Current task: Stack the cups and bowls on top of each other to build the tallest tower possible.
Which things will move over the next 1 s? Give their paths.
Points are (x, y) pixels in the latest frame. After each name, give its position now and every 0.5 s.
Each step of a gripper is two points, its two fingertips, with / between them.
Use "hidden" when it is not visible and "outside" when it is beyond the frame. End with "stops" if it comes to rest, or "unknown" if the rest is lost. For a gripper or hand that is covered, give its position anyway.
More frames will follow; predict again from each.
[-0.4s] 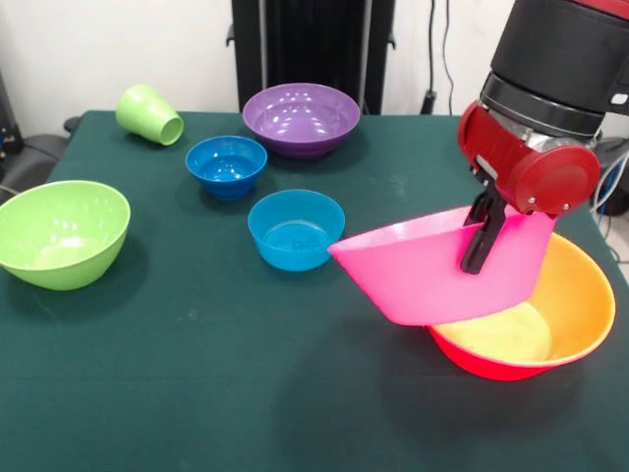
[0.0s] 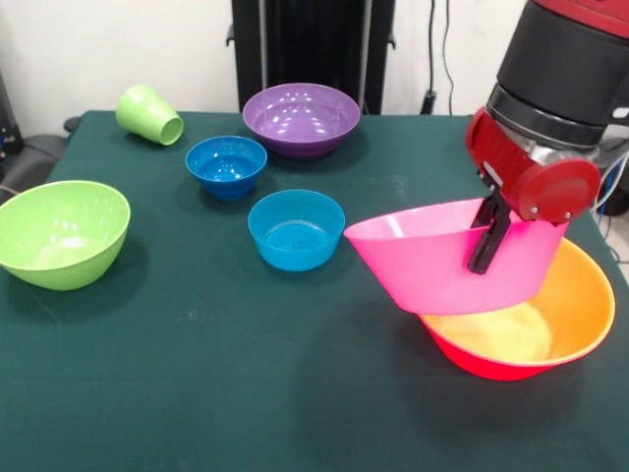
pink bowl: (462, 257) (494, 289) (481, 300)
orange bowl: (513, 299) (504, 294) (490, 289)
gripper: (469, 268)/(469, 268) (484, 301)/(484, 301) (488, 339)/(488, 339)

